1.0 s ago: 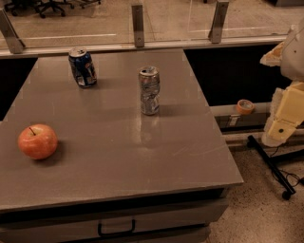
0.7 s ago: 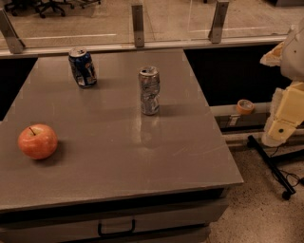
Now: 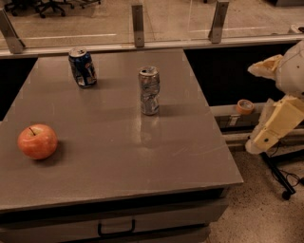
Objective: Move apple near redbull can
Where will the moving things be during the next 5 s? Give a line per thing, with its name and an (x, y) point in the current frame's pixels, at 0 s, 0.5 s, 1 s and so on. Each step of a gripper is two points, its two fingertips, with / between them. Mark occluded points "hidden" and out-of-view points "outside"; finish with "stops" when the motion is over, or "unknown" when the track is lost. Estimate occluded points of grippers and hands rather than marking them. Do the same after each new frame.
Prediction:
robot gripper: (251, 149)/(249, 70) (214, 170)/(211, 90) (171, 189)/(173, 106) (160, 191)/(167, 108) (148, 192)/(161, 109) (105, 196)/(134, 116) (75, 197)/(114, 119) (57, 195)/(104, 119) (58, 189)/(107, 115) (43, 188)/(94, 114) (26, 189)/(77, 115)

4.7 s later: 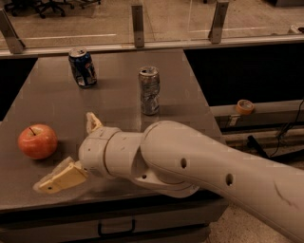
red apple: (38, 141) (38, 141) (38, 141) (38, 141) (51, 135) (91, 122) (121, 116) (143, 114) (156, 114) (154, 112) (151, 113)
robot gripper: (37, 188)/(89, 114) (20, 189)/(71, 116) (16, 178)/(58, 119) (19, 162)/(48, 122) (34, 149)/(60, 118) (74, 135)/(101, 107) (104, 128)/(133, 102) (126, 125)/(156, 101) (139, 124)/(169, 102) (137, 121)/(168, 100) (134, 121)/(165, 101)

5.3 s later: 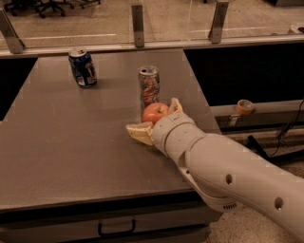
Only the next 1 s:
robot gripper: (128, 127)/(174, 99) (130, 131)/(200, 93) (146, 128)/(222, 90)

